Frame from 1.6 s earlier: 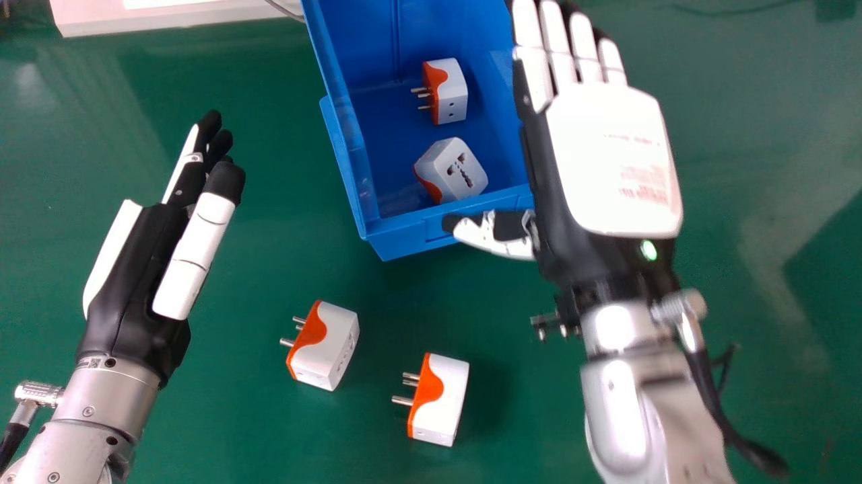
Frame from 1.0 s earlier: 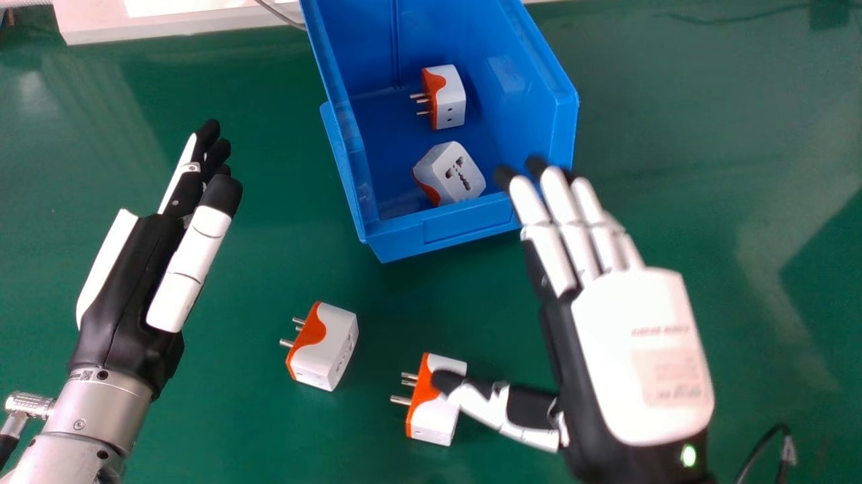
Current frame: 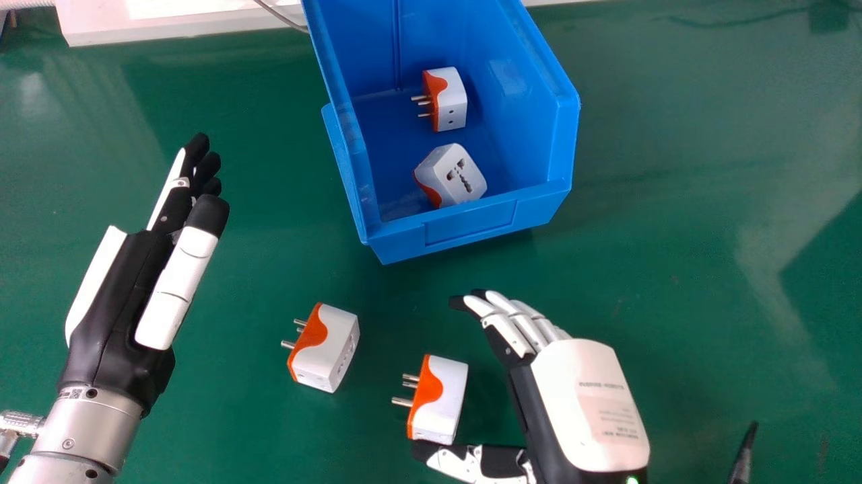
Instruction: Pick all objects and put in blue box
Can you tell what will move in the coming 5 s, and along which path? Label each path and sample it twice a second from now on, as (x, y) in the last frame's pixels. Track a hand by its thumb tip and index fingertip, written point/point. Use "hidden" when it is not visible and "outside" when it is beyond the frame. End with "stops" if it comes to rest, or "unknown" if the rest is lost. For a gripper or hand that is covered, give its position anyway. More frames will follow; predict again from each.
white and orange plug adapter: (435, 399) (435, 399) (435, 399) (435, 399) (435, 399) (432, 392) (430, 389) (439, 385) (447, 383) (460, 376) (492, 333)
left robot hand: (214, 203)/(199, 140) (214, 200)/(200, 137) (215, 195)/(202, 135) (216, 190)/(203, 131) (214, 188)/(202, 128) (215, 185)/(203, 126) (215, 180)/(203, 123) (215, 175)/(203, 120) (215, 172)/(203, 118) stops
right robot hand: (418, 450)/(455, 302) (411, 460)/(438, 318) (411, 469)/(422, 334) (418, 471)/(416, 342) (419, 458)/(417, 332) (415, 449)/(414, 328) (414, 444)/(411, 326) (426, 438)/(419, 334) (435, 433)/(427, 339) (443, 429)/(441, 332) (466, 390)/(477, 287)

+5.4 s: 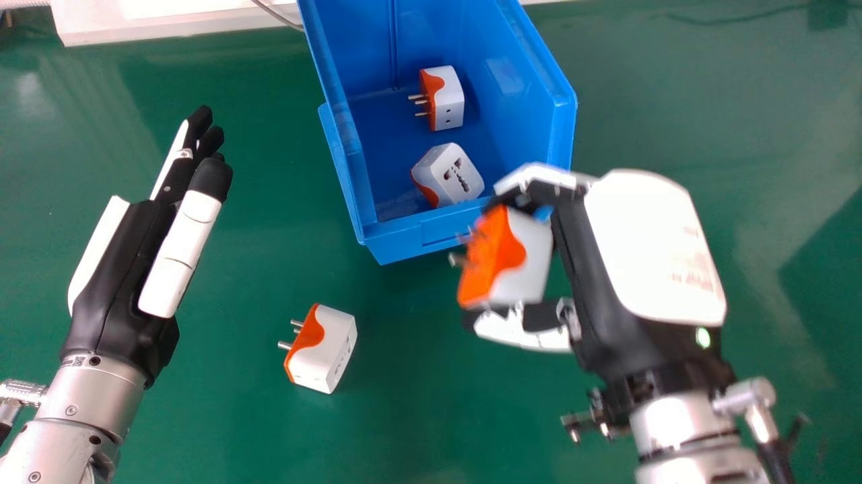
white and orange plug adapter: (502, 258) (474, 143) (470, 66) (475, 52) (470, 68) (460, 87) (450, 106) (447, 112) stops
left robot hand: (215, 165)/(203, 112) (219, 172)/(205, 118) (222, 184)/(205, 128) stops
right robot hand: (469, 320)/(489, 208) (448, 205)/(456, 91) (450, 126)/(450, 20) (463, 108)/(456, 9) (463, 124)/(449, 17) (457, 146)/(436, 24) (451, 168)/(423, 32) (445, 171)/(422, 21) (439, 170)/(425, 6) (441, 207)/(452, 7) (439, 285)/(482, 47)

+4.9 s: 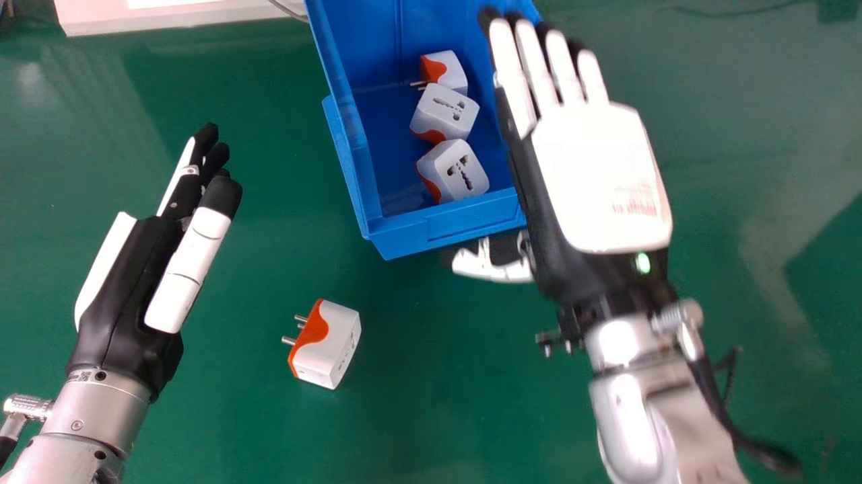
left robot hand: (228, 184)/(209, 129) (225, 191)/(209, 130) (226, 194)/(211, 134) (226, 194)/(211, 131) (225, 192)/(209, 128) (214, 183)/(203, 127) (213, 176)/(205, 123) (218, 174)/(210, 121) (224, 172)/(214, 120) (230, 171)/(218, 118) (238, 172)/(223, 117)
right robot hand: (447, 258)/(488, 16) (405, 391)/(462, 169) (399, 431)/(446, 219) (395, 441)/(395, 241) (388, 410)/(304, 270) (369, 380)/(257, 292) (367, 387)/(254, 319) (373, 392)/(255, 326) (380, 394)/(255, 326) (387, 397)/(256, 327) (386, 395)/(273, 336)

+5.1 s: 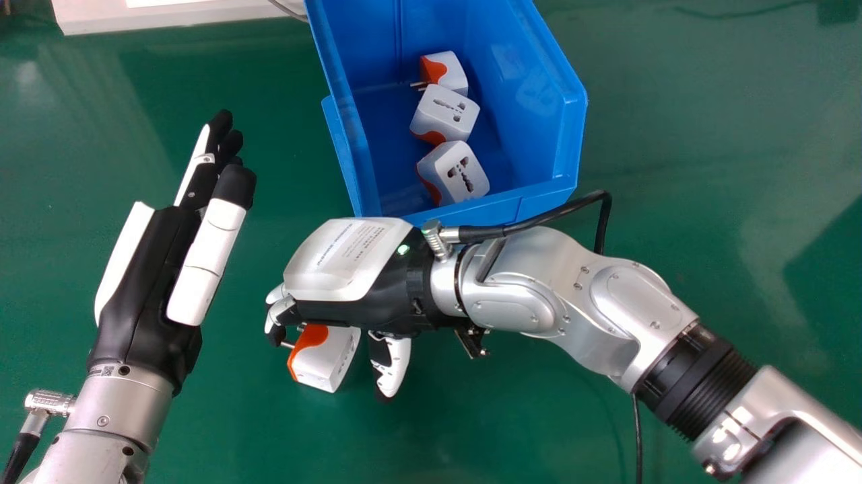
white and orange plug adapter: (322, 347) (322, 347) (321, 349) (323, 352) (323, 352) (323, 352) (323, 352) (323, 352) (323, 352) (325, 354) (333, 362)
left robot hand: (240, 172)/(224, 117) (245, 170)/(229, 115) (249, 170)/(232, 114) (248, 169)/(233, 112) (248, 168)/(233, 113) (249, 165)/(235, 112) (250, 162)/(238, 107) (260, 158)/(247, 103) (263, 160)/(250, 104) (269, 163)/(251, 107) (287, 166)/(255, 112)
right robot hand: (385, 394)/(276, 337) (381, 388)/(277, 339) (381, 379)/(283, 330) (378, 368)/(280, 315) (363, 365)/(266, 304) (351, 372)/(260, 306) (359, 387)/(272, 324) (370, 387)/(286, 330) (372, 388)/(288, 331) (373, 391)/(288, 332) (370, 395)/(297, 339)

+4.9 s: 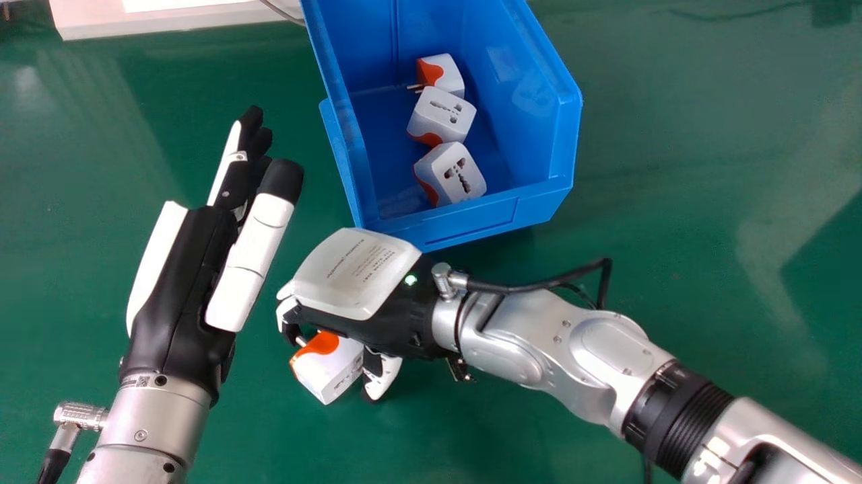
white and orange plug adapter: (331, 360) (338, 367) (341, 369) (344, 369) (350, 368) (371, 354) (424, 312) (468, 246) (469, 167) (451, 111) (456, 111)
left robot hand: (287, 165)/(255, 112) (286, 166)/(255, 112) (284, 163)/(253, 109) (281, 158)/(251, 105) (275, 155)/(247, 105) (271, 152)/(244, 104) (262, 148)/(240, 100) (259, 148)/(238, 100) (258, 149)/(238, 99) (253, 150)/(237, 99) (252, 153)/(241, 102)
right robot hand: (370, 395)/(295, 339) (369, 396)/(303, 342) (371, 397)/(308, 343) (373, 402)/(312, 341) (377, 412)/(323, 335) (389, 398)/(342, 310) (433, 361)/(394, 263) (471, 296)/(443, 192) (469, 215)/(447, 117) (453, 155)/(431, 68) (466, 150)/(442, 70)

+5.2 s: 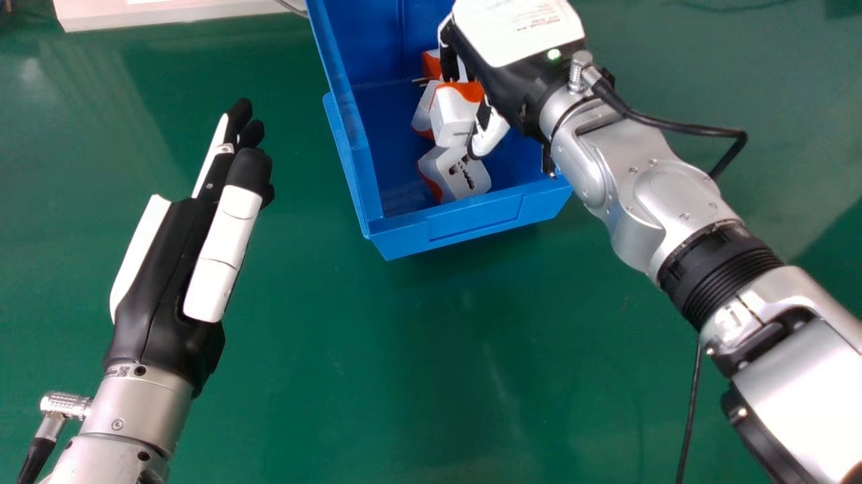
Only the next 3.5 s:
white and orange plug adapter: (463, 114) (459, 114) (472, 141) (482, 163) stops
white and orange plug adapter: (451, 173) (451, 173) (434, 166) (420, 160) stops
left robot hand: (253, 155)/(244, 104) (252, 159)/(242, 105) (254, 157)/(244, 104) (259, 156)/(245, 104) (271, 156)/(244, 107) stops
right robot hand: (475, 152)/(450, 74) (469, 153)/(448, 74) (448, 159)/(436, 33) (430, 160)/(429, 0) (428, 141)/(448, 0) (444, 150)/(483, 8) (475, 213)/(567, 50) (494, 251)/(617, 75)

